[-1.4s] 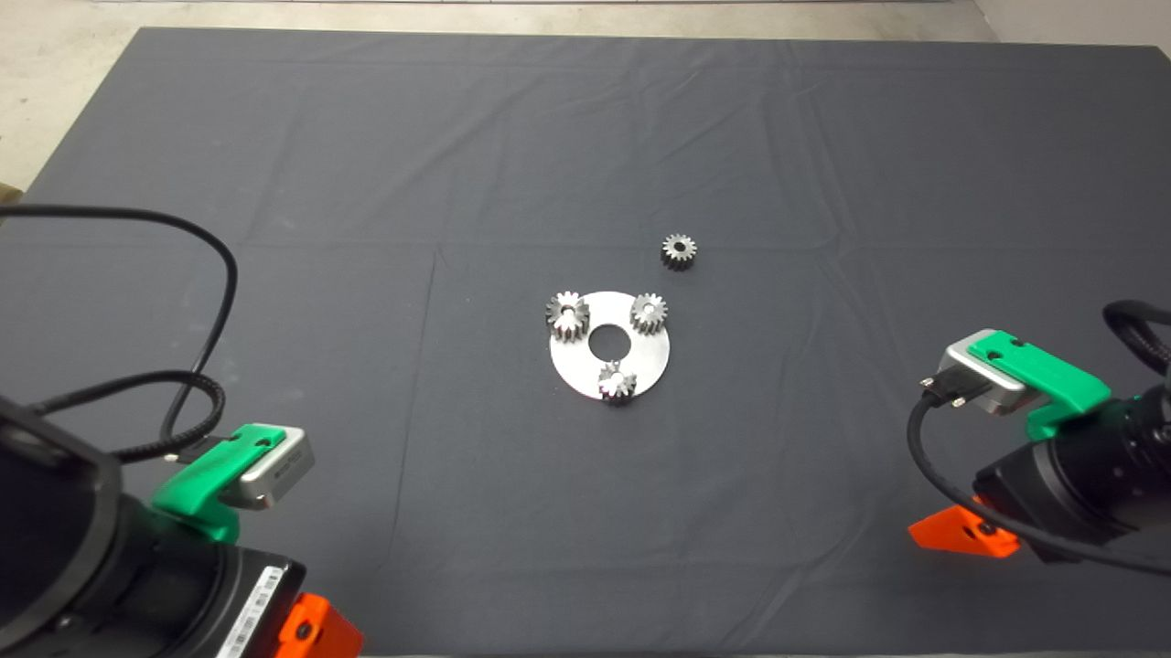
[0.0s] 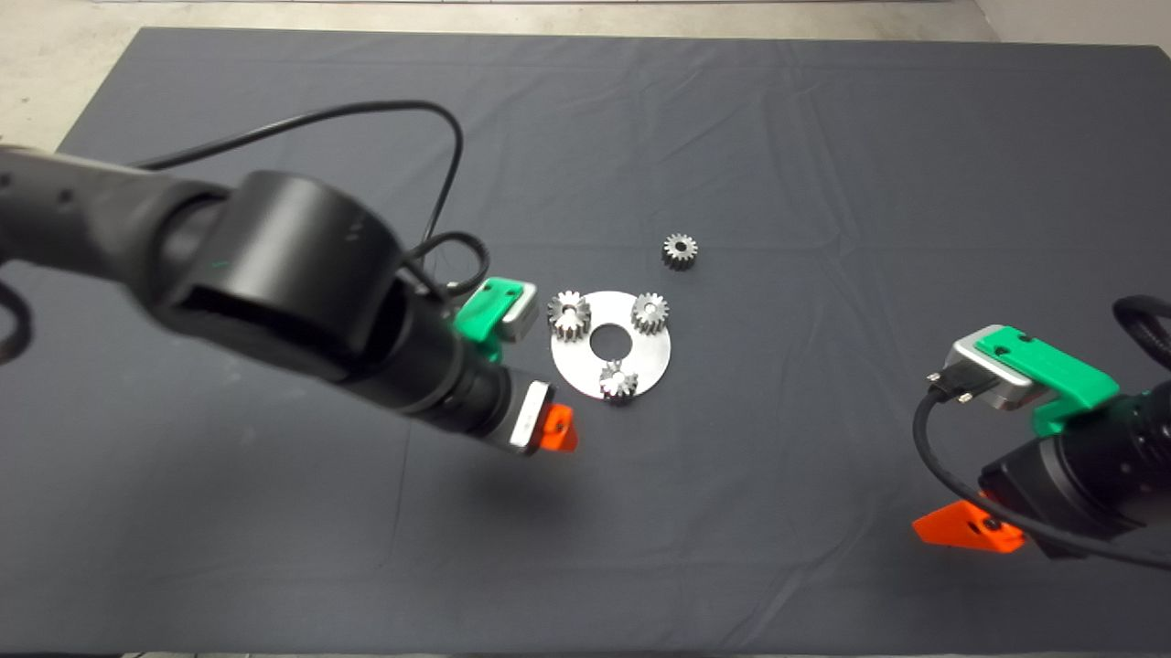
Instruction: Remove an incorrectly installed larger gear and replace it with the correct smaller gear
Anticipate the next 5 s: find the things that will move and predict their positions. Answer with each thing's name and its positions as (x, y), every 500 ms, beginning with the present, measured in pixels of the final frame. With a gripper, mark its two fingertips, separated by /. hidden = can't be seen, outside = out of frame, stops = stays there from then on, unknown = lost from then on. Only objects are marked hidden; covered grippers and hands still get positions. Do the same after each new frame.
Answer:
robot's left gripper: (467, 421)/(562, 448) (511, 351)/(597, 370) (540, 336)/(621, 355) (528, 319)/(603, 338) (536, 319)/(609, 337) (556, 311)/(623, 328) (557, 311)/(616, 327) (558, 317)/(611, 334) (556, 319)/(603, 336) (557, 321)/(595, 334) (557, 321)/(589, 333)
robot's right gripper: (935, 534)/(1027, 482) (931, 534)/(1022, 481) (930, 535)/(1020, 481) (925, 537)/(1014, 481) (926, 537)/(1015, 481) (926, 537)/(1015, 481) (926, 537)/(1015, 481) (916, 488)/(1003, 432) (914, 468)/(1001, 413) stops

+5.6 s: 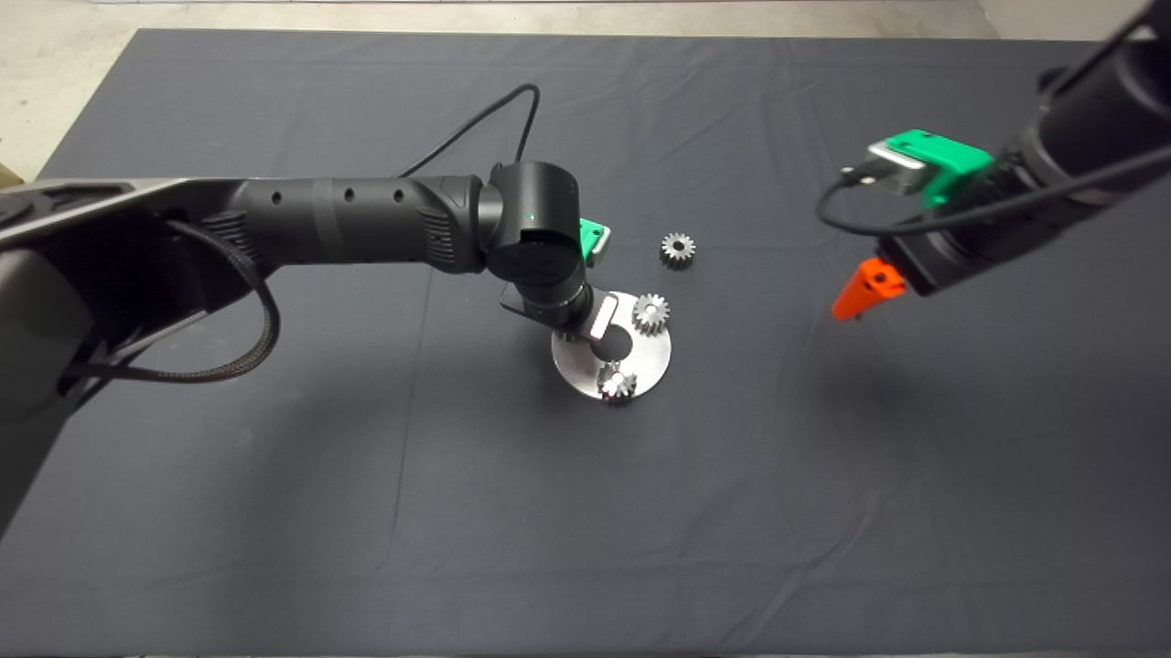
large silver gear: (569, 316) (572, 315) (573, 313) hidden hidden hidden hidden hidden hidden (424, 424) hidden
robot's left gripper: (560, 322)/(587, 332) (564, 322)/(588, 331) (564, 320)/(589, 329) (569, 286)/(594, 296) (534, 294)/(560, 303) (443, 321)/(470, 330) (385, 372)/(413, 379) (391, 384)/(422, 391) (397, 401)/(430, 408) (412, 394)/(453, 403) (411, 387)/(464, 400)
robot's right gripper: (848, 315)/(934, 280) (786, 275)/(863, 240) (774, 283)/(848, 247) (774, 288)/(848, 250) (772, 292)/(845, 253) (746, 297)/(817, 263) (733, 280)/(802, 247) (736, 264)/(807, 235) (725, 263)/(795, 233) (720, 263)/(791, 233) (709, 256)/(779, 227)

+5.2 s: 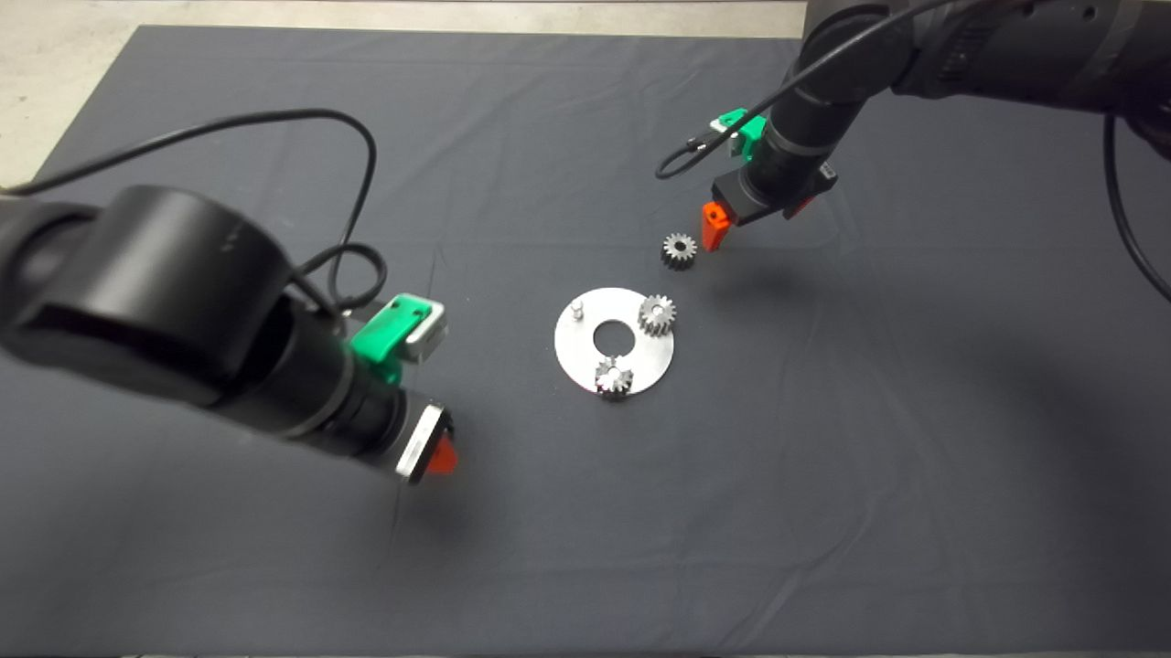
robot's left gripper: (393, 423)/(452, 440) (304, 553)/(380, 593) (284, 553)/(362, 590) (270, 560)/(347, 599) (241, 578)/(320, 616) (223, 595)/(304, 634) (215, 602)/(297, 640) (215, 604)/(297, 640) (214, 606)/(296, 643) stops
robot's right gripper: (714, 250)/(783, 221) (687, 246)/(750, 219) (685, 261)/(740, 230) (681, 251)/(729, 221) (663, 251)/(706, 219) (680, 249)/(719, 214) (672, 255)/(707, 215) (662, 279)/(695, 239) (663, 270)/(695, 229) (668, 271)/(701, 231) (670, 276)/(700, 239)

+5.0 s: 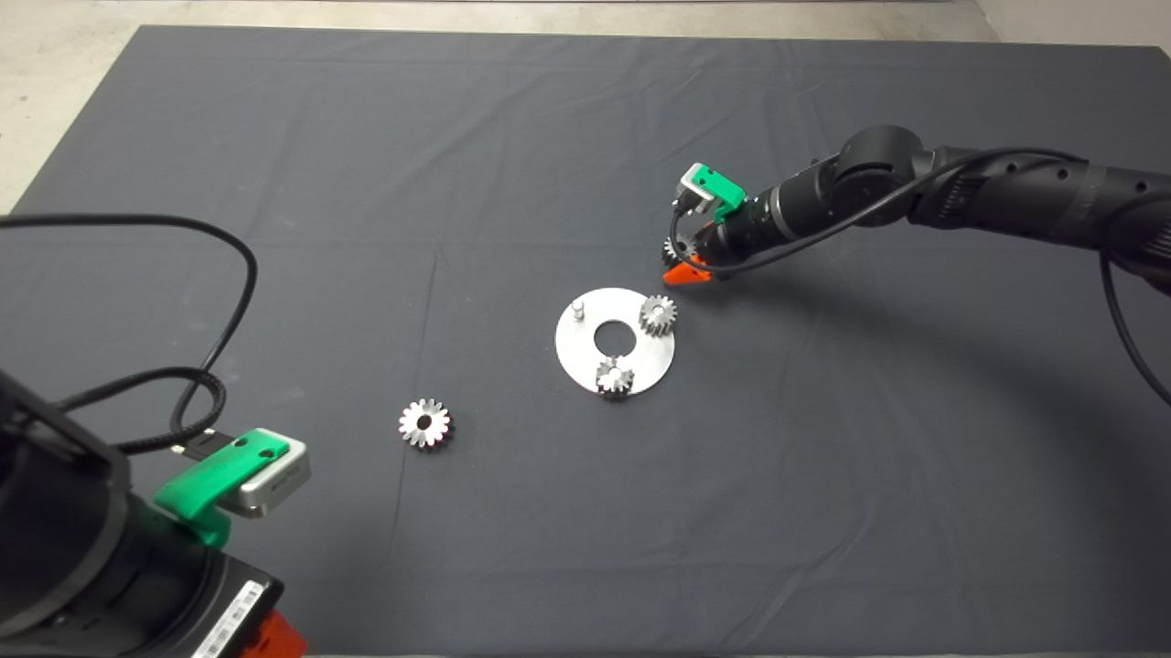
small silver gear: (679, 250) (679, 250) (679, 250) (679, 250) (679, 250) (680, 249) (681, 249) (681, 249) (672, 236) (663, 222) (646, 217)
robot's left gripper: (209, 613)/(292, 649) (209, 613)/(292, 649) (206, 614)/(289, 649) (202, 614)/(286, 649) (201, 615)/(285, 649) (201, 615)/(285, 649) (201, 615)/(285, 648) (198, 616)/(283, 648) (187, 617)/(274, 646) (161, 622)/(253, 642) (160, 622)/(252, 642)
robot's right gripper: (670, 276)/(700, 239) (673, 268)/(698, 233) (672, 262)/(694, 229) (663, 267)/(684, 235) (667, 264)/(684, 236) (674, 258)/(689, 235) (674, 261)/(686, 241) (674, 260)/(686, 241) (678, 243)/(689, 224) (679, 212)/(691, 195) (637, 219)/(650, 202)

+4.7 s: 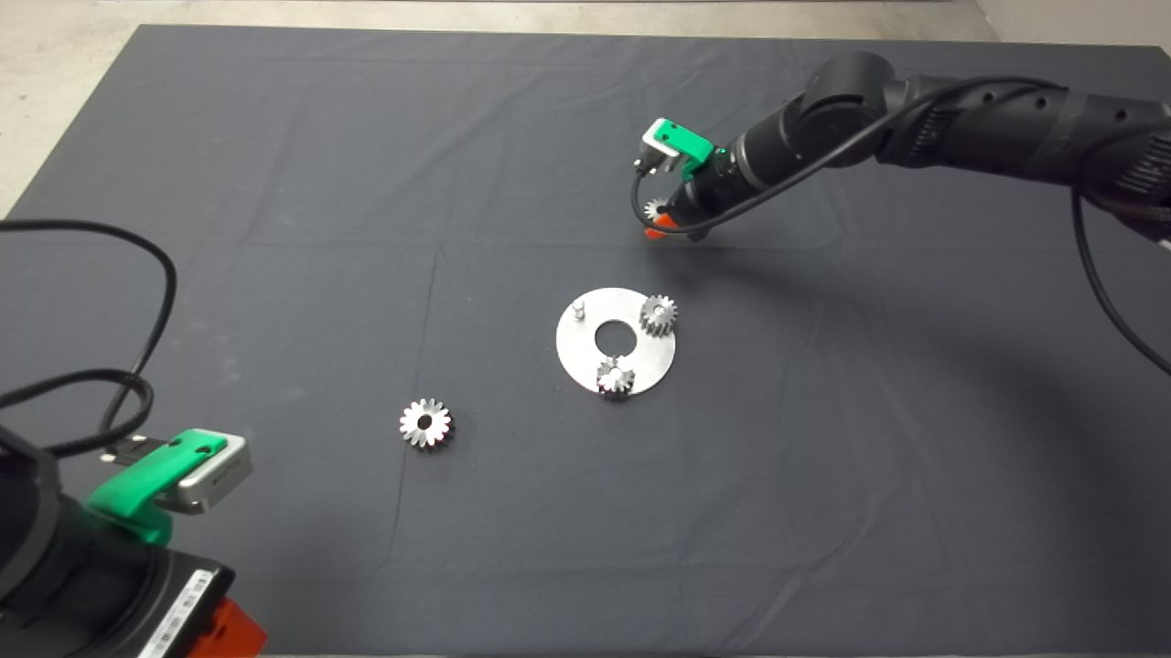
small silver gear: (659, 216) (635, 218) (613, 231) (598, 255) (595, 267) (592, 271) (589, 267) (577, 284) (570, 287) stops
robot's right gripper: (659, 229)/(672, 212) (632, 230)/(645, 212) (617, 243)/(630, 225) (598, 273)/(611, 253) (591, 284)/(604, 262) (586, 286)/(598, 265) (584, 285)/(596, 263) (573, 300)/(586, 278) (562, 305)/(574, 283) (563, 312)/(576, 289) (570, 311)/(582, 288)

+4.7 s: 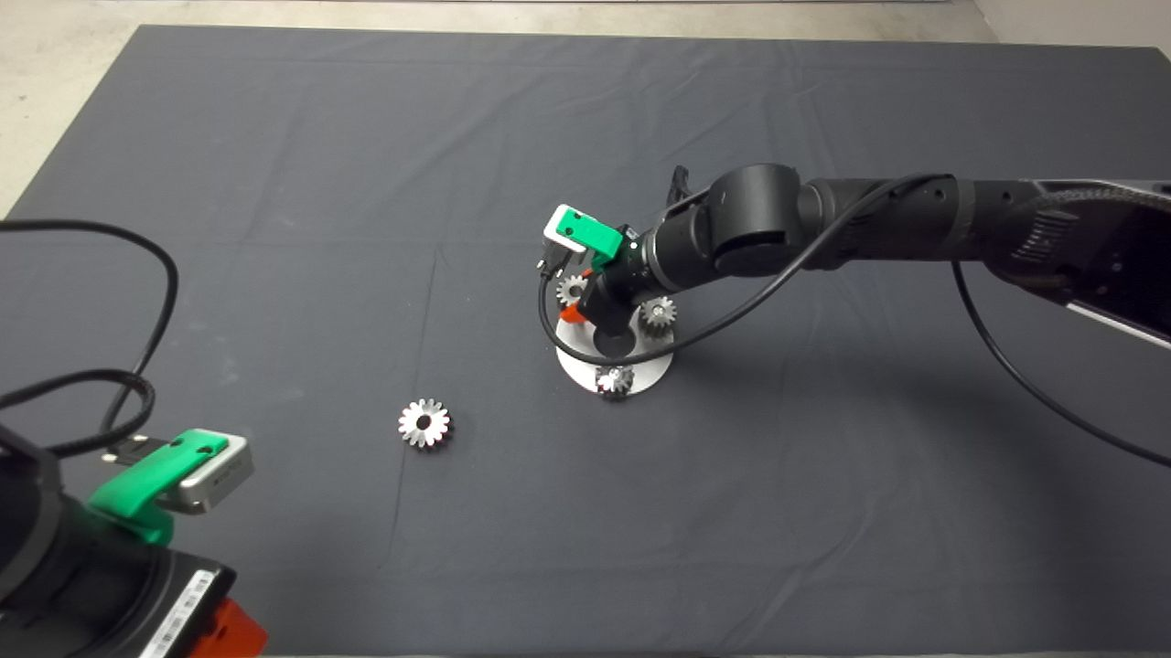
small silver gear: (573, 292) (574, 292) (575, 292) (576, 293) (576, 294) (576, 294) (579, 294) (586, 292) (593, 292) (599, 290) (607, 286)
small silver gear: (657, 314) (657, 314) (657, 314) (657, 314) (657, 314) (657, 314) (660, 316) (667, 320) (673, 325) (677, 328) (680, 331)
robot's left gripper: (161, 622)/(253, 642) (161, 622)/(253, 642) (174, 618)/(263, 642) (174, 618)/(263, 642) (174, 618)/(263, 642) (174, 618)/(263, 642) (181, 616)/(269, 642) stops
robot's right gripper: (567, 310)/(579, 288) (570, 311)/(582, 289) (573, 309)/(585, 287) (572, 309)/(584, 287) (572, 313)/(584, 291) (572, 311)/(584, 289) (578, 311)/(590, 289) (584, 313)/(596, 290) (590, 312)/(602, 290) (598, 307)/(611, 285) (602, 306)/(614, 284)

